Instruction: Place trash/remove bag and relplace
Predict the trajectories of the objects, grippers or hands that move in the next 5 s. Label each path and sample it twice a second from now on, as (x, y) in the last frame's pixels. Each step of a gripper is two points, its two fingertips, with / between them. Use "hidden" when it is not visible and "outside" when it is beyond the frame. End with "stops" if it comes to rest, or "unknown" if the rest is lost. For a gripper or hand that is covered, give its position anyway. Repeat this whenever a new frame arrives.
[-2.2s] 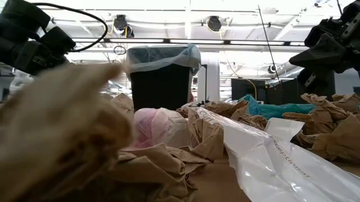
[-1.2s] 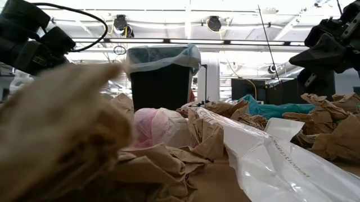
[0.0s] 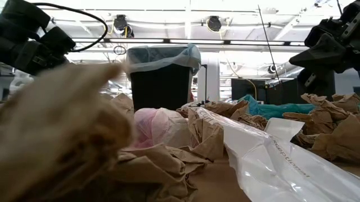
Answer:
robot's left gripper: (93, 88)/(92, 88) (93, 88)/(92, 88) (93, 88)/(92, 88) (93, 88)/(92, 88) (93, 88)/(92, 88) (81, 91)/(80, 92) (81, 91)/(80, 92) (82, 91)/(80, 92) (86, 91)/(85, 92) (95, 80)/(94, 80) (94, 81)/(94, 81)

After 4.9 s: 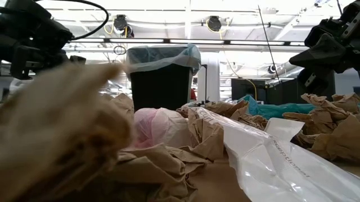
robot's left gripper: (94, 81)/(94, 81) (94, 81)/(94, 81) (94, 82)/(94, 80) (98, 57)/(98, 56) (97, 19)/(97, 18) (120, 28)/(120, 27) (137, 66)/(148, 55) (119, 83)/(132, 75) (105, 101)/(115, 98) (99, 125)/(103, 126) (105, 78)/(105, 77)

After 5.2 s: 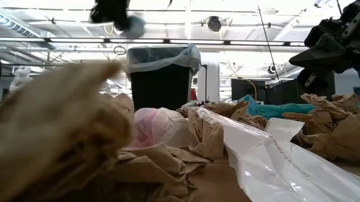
robot's left gripper: (130, 31)/(130, 30) (156, 21)/(156, 21) (156, 50)/(161, 48) (151, 22)/(156, 17) (107, 9)/outside (94, 44)/(87, 36) (81, 93)/(60, 90) (80, 125)/(58, 127) (89, 125)/(88, 125) (108, 71)/(108, 71) (108, 74)/(109, 70)

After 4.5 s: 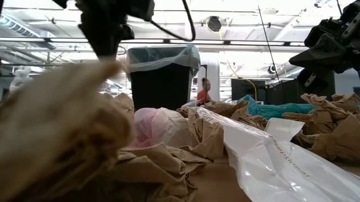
robot's left gripper: (108, 71)/(108, 71) (108, 74)/(109, 70) (100, 102)/(106, 100) (75, 131)/(76, 139) (84, 78)/(84, 78) (145, 14)/(145, 14) (157, 39)/(159, 38) (158, 39)/(162, 38) (132, 11)/(136, 3) (98, 35)/(108, 26) (67, 52)/(86, 38)

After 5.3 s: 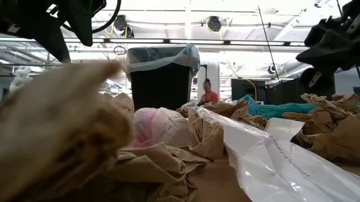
red and white wrapper: hidden hidden hidden hidden (22, 74) (96, 22) (145, 19) (158, 35) (160, 43) hidden hidden
robot's left gripper: (68, 60)/(88, 45) (50, 64)/(57, 49) (6, 100)/outside outside (11, 77)/(11, 77) (108, 18)/(108, 18) (156, 15)/(156, 15) (159, 36)/(160, 35) (158, 40)/(164, 36) (156, 24)/(161, 17) (157, 13)/(164, 4)
robot's right gripper: (297, 59)/(297, 59) (303, 42)/(302, 42) (296, 45)/(296, 45) (272, 0)/(272, 0) (317, 33)/(317, 33) outside outside (357, 49)/(357, 49) (324, 54)/(324, 54) (310, 54)/(310, 54) (324, 53)/(324, 53)

